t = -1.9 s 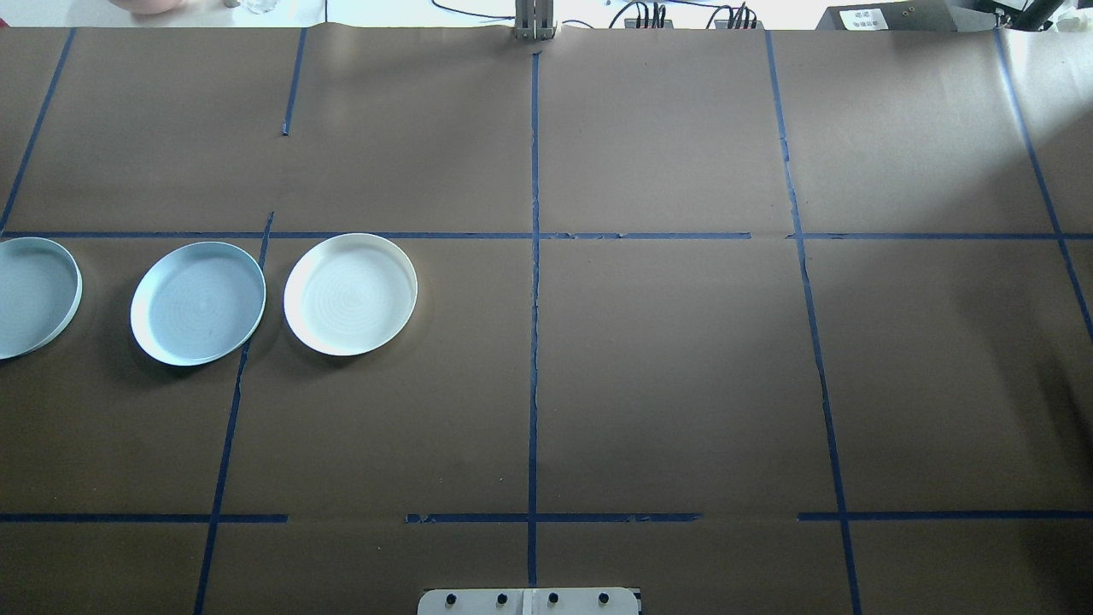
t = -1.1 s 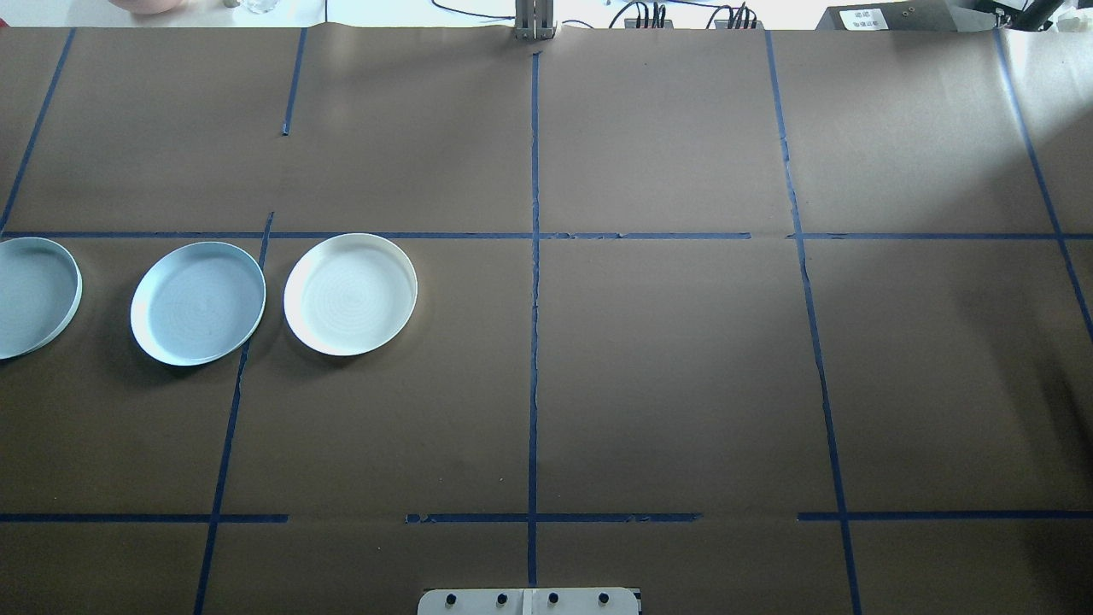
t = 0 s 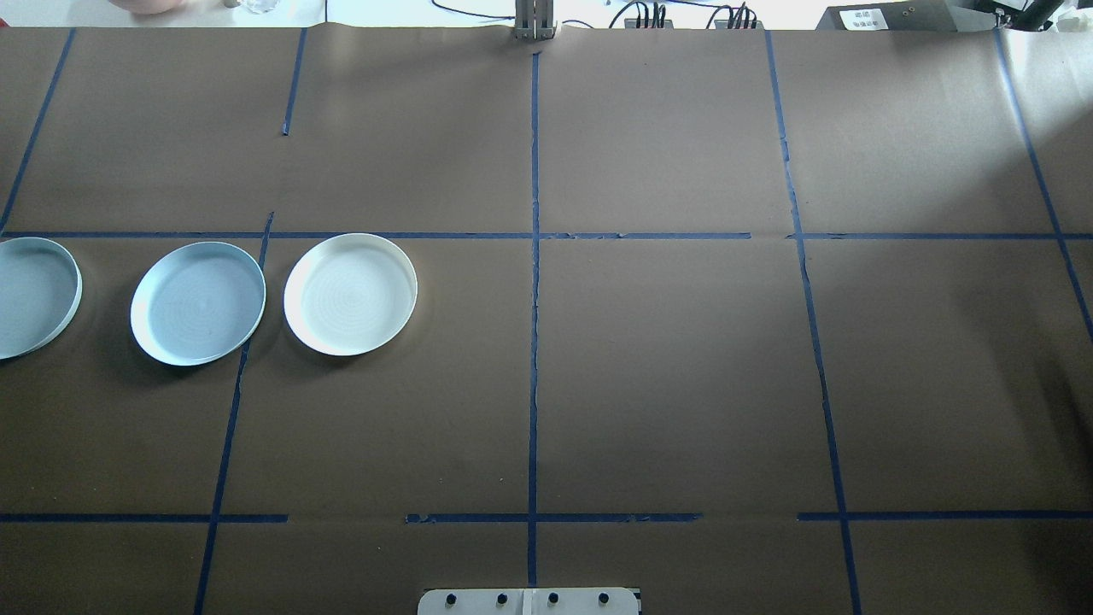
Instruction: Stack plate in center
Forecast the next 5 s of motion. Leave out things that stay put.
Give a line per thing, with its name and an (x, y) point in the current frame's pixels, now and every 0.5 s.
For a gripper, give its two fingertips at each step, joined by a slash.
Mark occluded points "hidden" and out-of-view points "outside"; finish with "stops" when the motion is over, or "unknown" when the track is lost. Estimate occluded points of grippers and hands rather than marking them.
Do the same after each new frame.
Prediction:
light blue plate: (14, 297) (21, 298) (33, 294) (60, 286) (90, 285) (138, 284) (182, 290) (191, 297) (187, 299) (196, 302) (196, 302)
black robot gripper: outside outside outside outside outside (81, 292)/(76, 299) (126, 296)/(121, 303) (135, 301)/(129, 308) (131, 302)/(126, 309) (137, 300)/(118, 312) (153, 284)/(112, 303)

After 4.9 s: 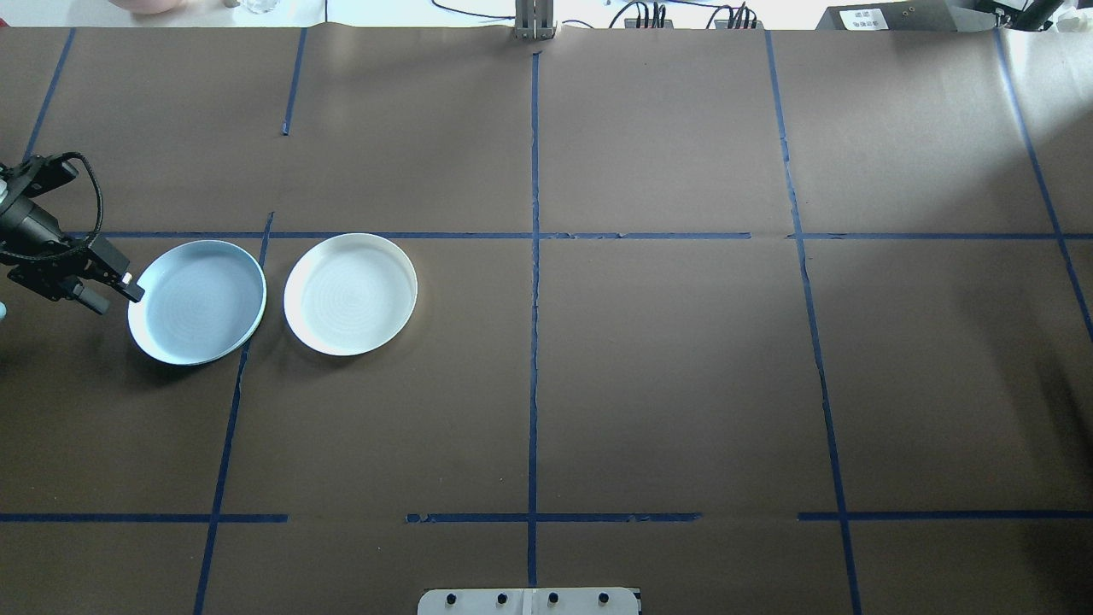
black robot gripper: (142, 296)/(104, 311) (184, 251)/(134, 279) (292, 249)/(234, 283) (347, 274)/(285, 305) (349, 295)/(285, 325) (332, 311)/(267, 338) (323, 317)/(262, 344) (324, 319)/(270, 345) (317, 326)/(282, 342) (309, 327)/(291, 336) (287, 321)/(281, 325)

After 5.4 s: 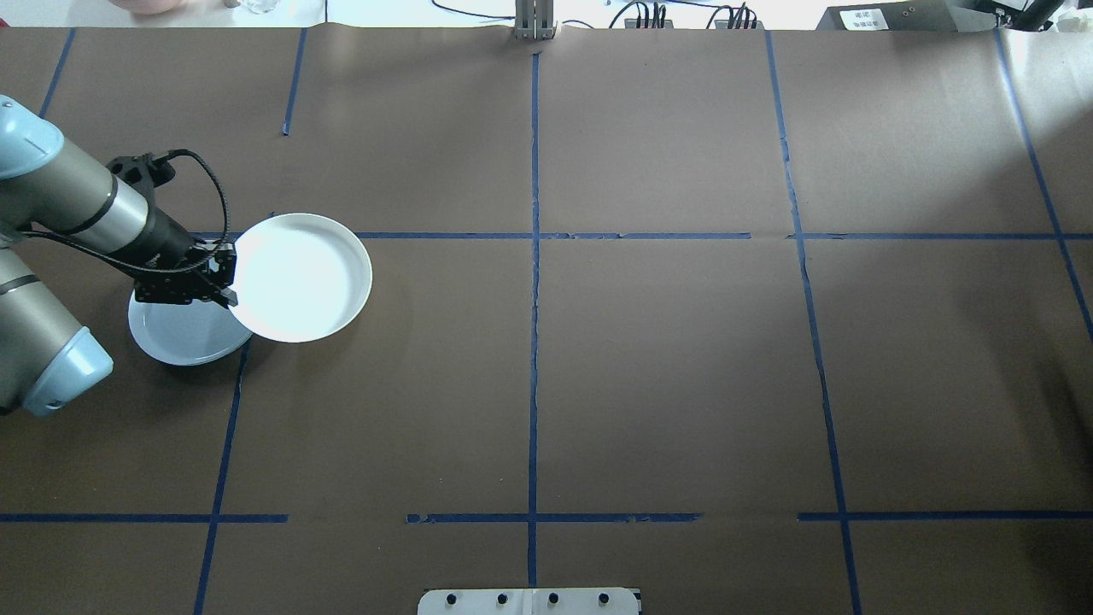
white plate: (299, 277) (192, 275) (145, 290) (152, 290) (172, 267) (178, 258) (179, 259) (181, 261) (186, 269) (195, 286) (196, 300)
black robot gripper: (234, 301)/(229, 306) (125, 294)/(120, 301) (83, 309)/(78, 316) (91, 309)/(86, 316) (115, 289)/(110, 295) (122, 283)/(116, 288) (123, 284)/(118, 290) (125, 285)/(120, 292) (129, 293)/(123, 301) (132, 299)/(122, 311) (139, 292)/(103, 317)

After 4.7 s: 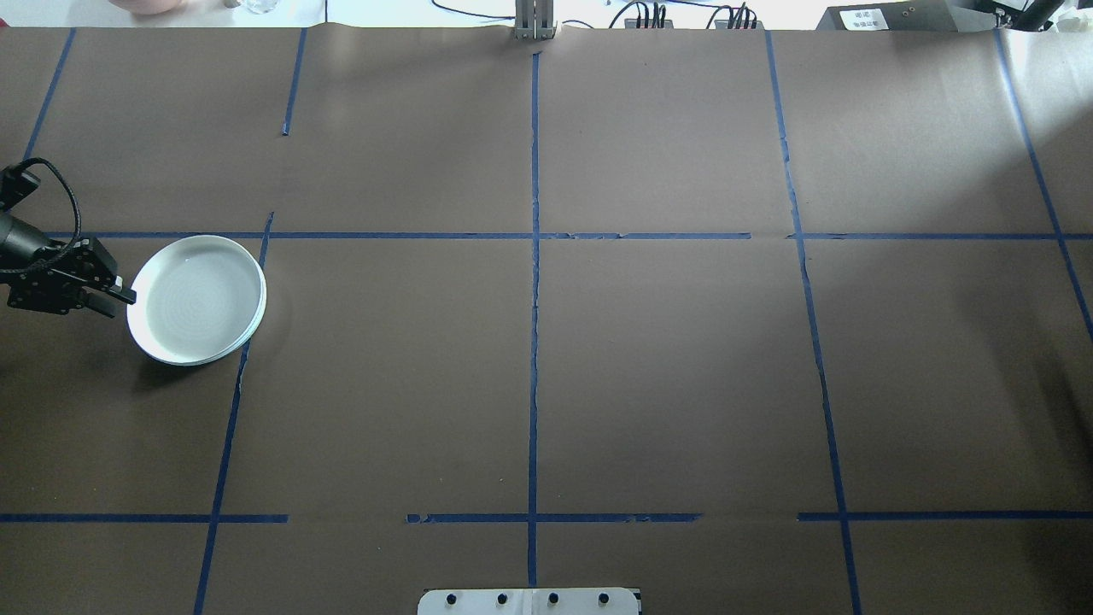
black robot gripper: (137, 297)/(114, 314) (135, 287)/(93, 316) (109, 275)/(71, 304) (64, 272)/(29, 301) outside outside outside outside outside outside outside

